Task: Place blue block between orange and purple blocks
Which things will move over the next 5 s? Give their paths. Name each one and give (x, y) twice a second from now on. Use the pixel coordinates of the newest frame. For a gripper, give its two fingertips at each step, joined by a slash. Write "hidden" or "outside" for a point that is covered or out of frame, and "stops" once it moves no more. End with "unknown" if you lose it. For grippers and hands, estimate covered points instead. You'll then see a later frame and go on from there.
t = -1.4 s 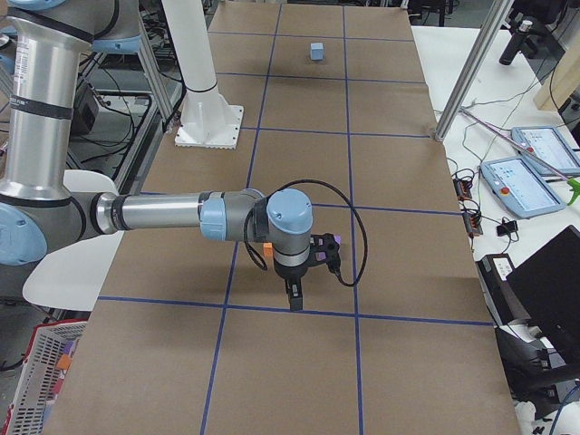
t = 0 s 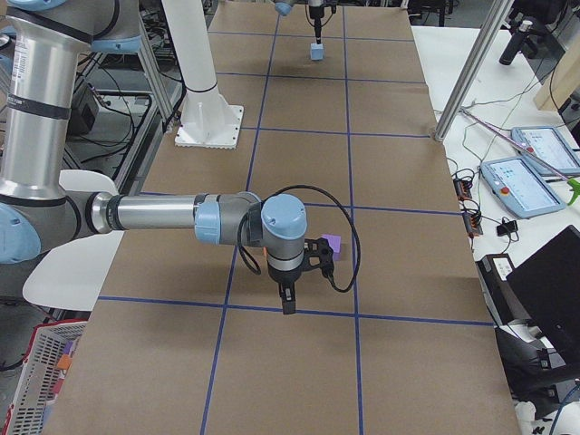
light blue block: (316, 52) (316, 52) (316, 52) (318, 52) (322, 52) (326, 71) (331, 98) (328, 115) (319, 124) stops
robot's left gripper: (313, 44)/(313, 50) (312, 48)/(311, 55) (312, 51)/(311, 59) (312, 55)/(312, 62) (316, 58)/(315, 62) (330, 68)/(329, 73) (332, 98)/(332, 105) (324, 119)/(323, 127) (317, 122)/(316, 132) (331, 106)/(329, 118) (357, 60)/(352, 71)
robot's right gripper: (284, 277)/(288, 309) (284, 277)/(288, 309) (283, 277)/(288, 309) (283, 277)/(288, 309) (283, 277)/(288, 309) (283, 277)/(288, 309) (283, 277)/(288, 309) (284, 276)/(289, 308) (285, 276)/(290, 307) (302, 266)/(310, 296) (313, 248)/(326, 277)

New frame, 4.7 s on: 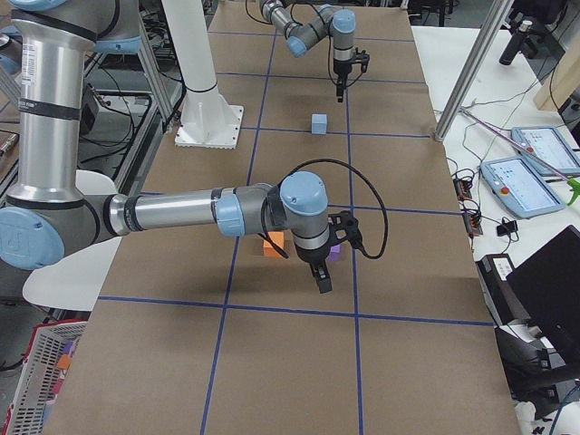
light blue block: (319, 124) (319, 124) (319, 124) (319, 124) (319, 124) (319, 124) (319, 124) (319, 125) (323, 130) (332, 139) (341, 149)
robot's left gripper: (339, 94)/(336, 105) (361, 46)/(356, 57) (351, 27)/(347, 37) (335, 6)/(331, 14) outside/(322, 7) stops
robot's right gripper: (311, 259)/(322, 289) (315, 237)/(328, 266) (337, 171)/(352, 197) (336, 119)/(345, 141) (326, 103)/(331, 120) (324, 107)/(327, 120) (320, 115)/(323, 128) (317, 121)/(319, 132) (318, 120)/(320, 128) (323, 124)/(325, 133) (339, 144)/(342, 156)

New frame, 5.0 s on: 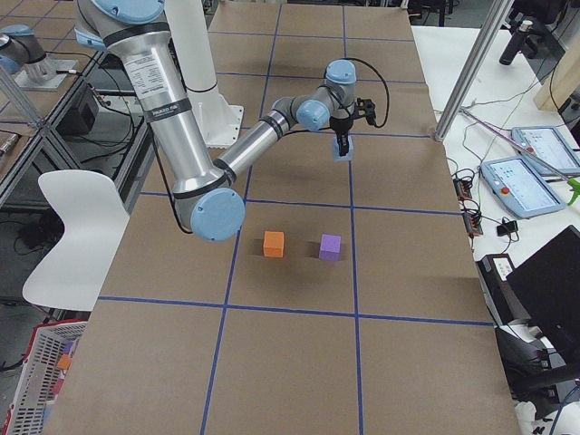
light blue block: (342, 150) (325, 186) (309, 222) (303, 237) (299, 247) (299, 247) hidden hidden hidden hidden hidden
robot's right gripper: (339, 146)/(342, 158) (322, 198)/(324, 211) (307, 220)/(307, 234) (303, 230)/(302, 243) (300, 241)/(300, 254) (300, 237)/(300, 255) (304, 228)/(305, 252) (305, 260)/(312, 288) (292, 283)/(298, 314) (289, 289)/(293, 321) (291, 289)/(294, 321)

